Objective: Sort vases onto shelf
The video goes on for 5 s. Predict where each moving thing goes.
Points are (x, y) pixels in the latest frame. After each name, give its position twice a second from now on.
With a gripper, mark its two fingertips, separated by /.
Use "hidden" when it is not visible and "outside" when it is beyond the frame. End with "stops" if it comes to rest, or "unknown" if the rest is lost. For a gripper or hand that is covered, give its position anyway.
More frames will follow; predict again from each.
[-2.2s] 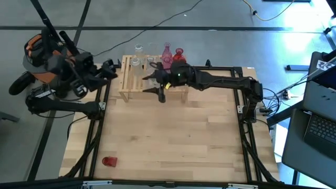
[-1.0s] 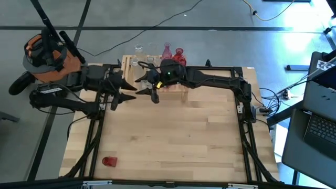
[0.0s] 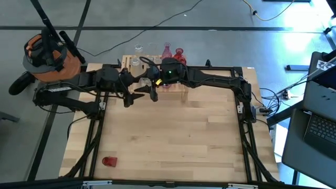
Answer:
small clear glass vase: (145, 83) (144, 83) (133, 82) (126, 81) (127, 81) (130, 83) stops
robot's left gripper: (142, 82)/(144, 94) (148, 82)/(150, 93) (144, 83)/(146, 92) (127, 77)/(131, 83) (132, 82)/(135, 87) (133, 82)/(138, 87) (134, 83)/(139, 88) (132, 77)/(140, 85) (129, 69)/(137, 77) (121, 78)/(124, 80) (125, 84)/(125, 84)
robot's right gripper: (135, 88)/(135, 80) (135, 89)/(135, 81) (134, 88)/(134, 80) (136, 78)/(137, 67) (136, 73)/(137, 65) (140, 74)/(140, 66) stops

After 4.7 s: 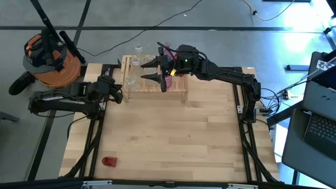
robot's left gripper: (122, 85)/(123, 86) (129, 83)/(129, 83) (131, 78)/(131, 78) (128, 70)/(128, 70) (114, 54)/(114, 54) (109, 49)/(109, 49) (114, 56)/(114, 56) (120, 71)/(120, 71) (110, 121)/(110, 121) (98, 131)/(98, 131) (88, 143)/(88, 143)
robot's right gripper: (141, 75)/(141, 67) (141, 75)/(141, 67) (141, 75)/(141, 67) (143, 76)/(142, 67) (190, 67)/(192, 56) (267, 39)/(276, 24) (237, 63)/(241, 51) (209, 97)/(210, 89) (182, 124)/(183, 117) (175, 126)/(176, 119) (175, 125)/(176, 118)

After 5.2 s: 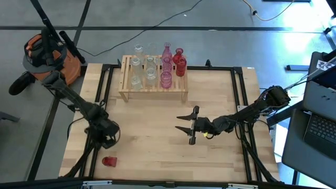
small red glass vase: (110, 162) (110, 162) (132, 170) (145, 175) (145, 175) (147, 174) (154, 164) (161, 155) (164, 153) (166, 152) (166, 151)
robot's left gripper: (98, 150)/(98, 150) (99, 161)/(99, 161) (117, 169)/(117, 169) (131, 161)/(131, 161) (120, 178)/(120, 178) outside (146, 179)/(146, 179) (156, 156)/(156, 156) (163, 145)/(163, 145) stops
robot's right gripper: (175, 125)/(176, 118) (175, 125)/(176, 118) (175, 126)/(176, 119) (176, 128)/(176, 121) (176, 140)/(175, 133) (176, 140)/(175, 133) (177, 141)/(175, 134) (178, 140)/(177, 133) (179, 148)/(178, 142) (167, 155)/(165, 147) (162, 153)/(161, 145)

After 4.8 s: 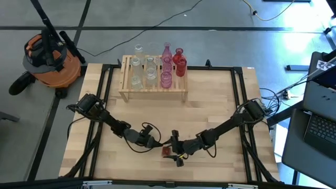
small red glass vase: (166, 152) (165, 150) (170, 117) (178, 91) (182, 84) (181, 81) stops
robot's left gripper: (161, 146)/(161, 146) (161, 144)/(161, 144) (154, 137)/(154, 137) (154, 138)/(154, 138) (154, 138)/(154, 138) (153, 140)/(153, 140) (153, 138)/(153, 138) (154, 138)/(154, 138) (154, 133)/(154, 133) (131, 91)/(131, 91) (89, 53)/(89, 53)
robot's right gripper: (163, 156)/(162, 145) (160, 149)/(160, 145) (163, 120)/(164, 116) (178, 84)/(180, 82) (178, 81)/(182, 80) (179, 75)/(182, 74) (175, 76)/(183, 73) (177, 72)/(185, 69) (171, 66)/(179, 58) (175, 62)/(181, 49) (219, 35)/(230, 18)

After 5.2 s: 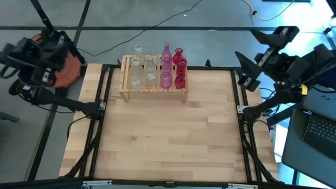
robot's left gripper: (70, 45)/(70, 45) (90, 58)/(90, 58) (104, 71)/(104, 71) (107, 79)/(107, 79) (119, 88)/(119, 88) (125, 96)/(125, 96) (127, 106)/(127, 106) (133, 115)/(133, 115) stops
robot's right gripper: (235, 47)/(247, 29) (234, 67)/(242, 55) (244, 76)/(251, 67) (245, 80)/(250, 71) (232, 90)/(236, 81) (232, 94)/(234, 85) (226, 96)/(229, 87) (211, 108)/(214, 100) (212, 116)/(211, 107) (212, 116)/(211, 107) (213, 123)/(211, 113)

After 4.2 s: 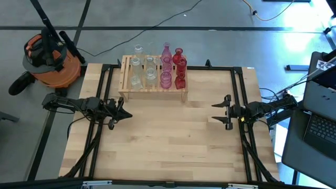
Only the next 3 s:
robot's right gripper: (212, 116)/(211, 107) (212, 116)/(211, 107) (214, 126)/(212, 117) (212, 118)/(212, 116) stops

